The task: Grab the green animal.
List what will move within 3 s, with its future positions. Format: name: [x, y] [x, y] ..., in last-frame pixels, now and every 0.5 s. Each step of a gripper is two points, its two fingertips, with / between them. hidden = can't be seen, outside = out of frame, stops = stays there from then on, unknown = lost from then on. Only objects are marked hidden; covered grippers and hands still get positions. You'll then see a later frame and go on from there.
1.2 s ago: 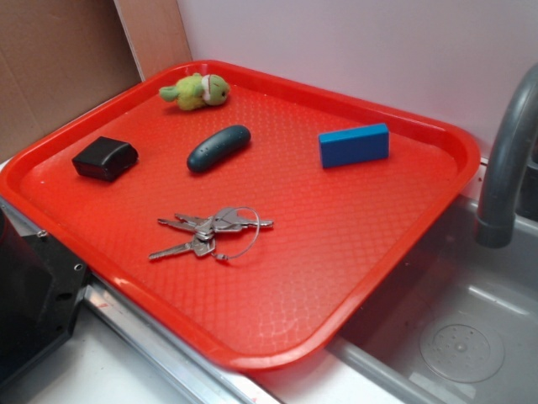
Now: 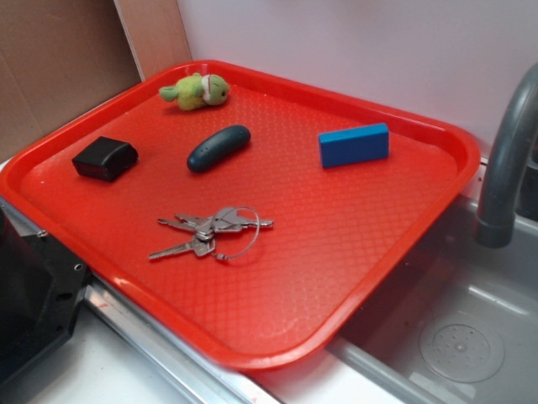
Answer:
green plush animal: [197, 92] [197, 92] [197, 92] [197, 92] [196, 93] [179, 87] [117, 50]
robot's right gripper: outside outside/[169, 1] [190, 30]/[202, 55] [196, 67]/[210, 95] [200, 90]/[212, 118] [195, 103]/[204, 122] [139, 51]/[151, 67]

